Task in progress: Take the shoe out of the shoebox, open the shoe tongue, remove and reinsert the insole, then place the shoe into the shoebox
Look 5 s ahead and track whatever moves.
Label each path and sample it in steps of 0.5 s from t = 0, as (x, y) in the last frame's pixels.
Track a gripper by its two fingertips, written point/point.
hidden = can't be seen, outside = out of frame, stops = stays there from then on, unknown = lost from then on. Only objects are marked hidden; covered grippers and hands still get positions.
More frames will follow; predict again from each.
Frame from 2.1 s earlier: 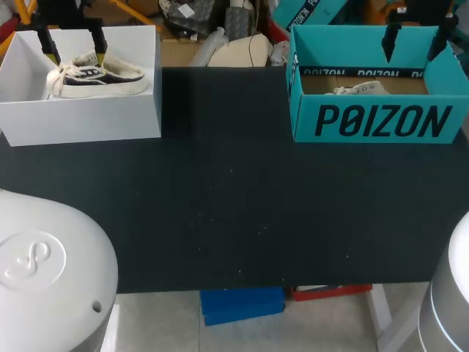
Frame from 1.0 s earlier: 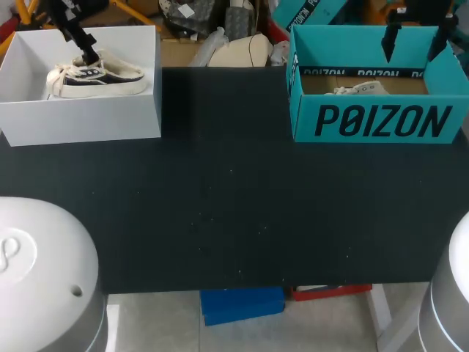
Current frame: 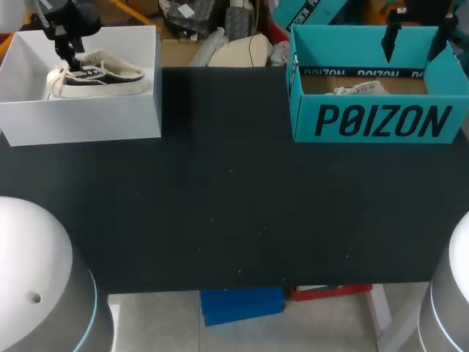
black and white canvas sneaker: (97, 77) (97, 77) (97, 77) (97, 77) (98, 76) (97, 64) (109, 62) (142, 94) (176, 126) (203, 153) (220, 173)
robot's left gripper: (82, 53)/(82, 73) (92, 60)/(92, 71) (100, 75)/(100, 85) (104, 83)/(103, 91) (103, 86)/(103, 87) (102, 71)/(102, 72) (104, 43)/(104, 44) (143, 50)/(143, 51) (188, 114)/(188, 116) (215, 168)/(215, 169) (229, 184)/(229, 186)

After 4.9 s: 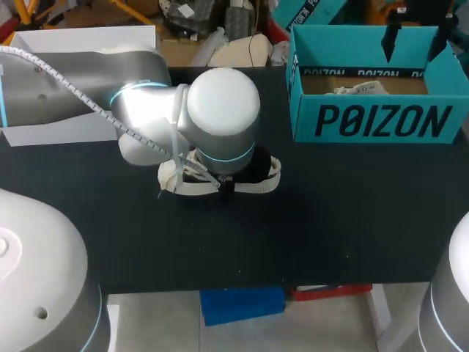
black and white canvas sneaker: (220, 172) (222, 182) stops
robot's left gripper: (228, 182)/(228, 184) (233, 194)/(233, 199) (249, 160)/(245, 191) (209, 131)/(204, 164) (173, 129)/(162, 162) (170, 129)/(159, 162) stops
robot's right gripper: (389, 60)/(426, 60) (389, 60)/(426, 60) (389, 60)/(426, 60) (389, 60)/(426, 60) (389, 60)/(426, 60) (383, 56)/(419, 56) (307, 79)/(338, 67) (309, 92)/(329, 72) (310, 93)/(331, 73) (273, 128)/(282, 99) (275, 138)/(281, 106)

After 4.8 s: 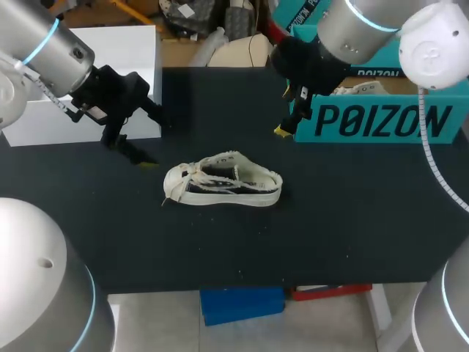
robot's left gripper: (170, 129)/(159, 162) (170, 129)/(159, 162) (170, 129)/(159, 162) (170, 129)/(159, 162) (170, 129)/(159, 162) (170, 129)/(159, 162) (170, 129)/(159, 162) (170, 129)/(159, 162) (170, 129)/(159, 162) (175, 144)/(164, 176) (180, 152)/(178, 178)
robot's right gripper: (278, 133)/(285, 103) (267, 162)/(271, 129) (265, 168)/(267, 135) (267, 176)/(270, 145) (269, 188)/(271, 159) (266, 195)/(268, 167) (263, 199)/(265, 171) (258, 202)/(260, 175) (255, 203)/(256, 179) stops

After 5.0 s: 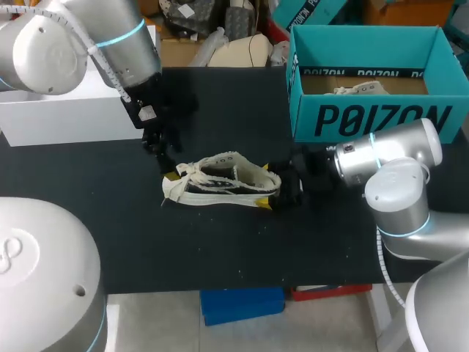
robot's left gripper: (180, 152)/(178, 178) (182, 141)/(188, 167) (171, 152)/(194, 175) (161, 153)/(197, 167) (182, 148)/(220, 162) (190, 150)/(226, 165) (198, 154)/(234, 168) (214, 163)/(248, 177) (208, 168)/(240, 184) (213, 173)/(225, 180) (224, 172)/(225, 172)

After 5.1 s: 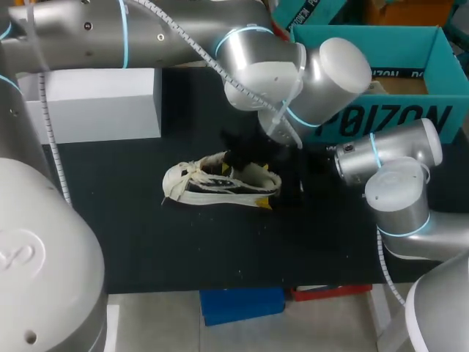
robot's left gripper: (225, 169)/(226, 169) (205, 161)/(206, 161) (178, 169)/(182, 170) (155, 154)/(185, 164) (140, 151)/(176, 160) (127, 165)/(162, 174) (132, 164)/(167, 174) (158, 140)/(175, 147) (210, 139)/(210, 139) (213, 141)/(213, 141) (205, 142)/(205, 142)

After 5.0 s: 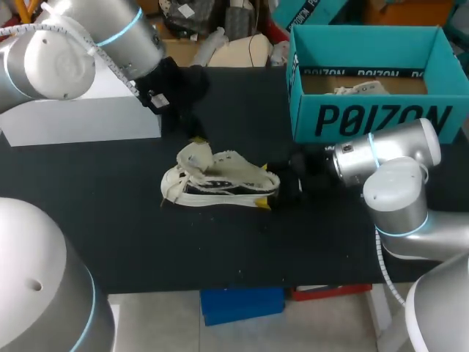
robot's left gripper: (205, 142)/(205, 142) (205, 148)/(205, 148) (213, 155)/(213, 155) (221, 171)/(221, 171) (225, 176)/(225, 176) (228, 179)/(228, 179) (229, 188)/(229, 188) (231, 197)/(231, 197) (232, 199)/(232, 199) (232, 192)/(229, 200) (227, 191)/(226, 201)

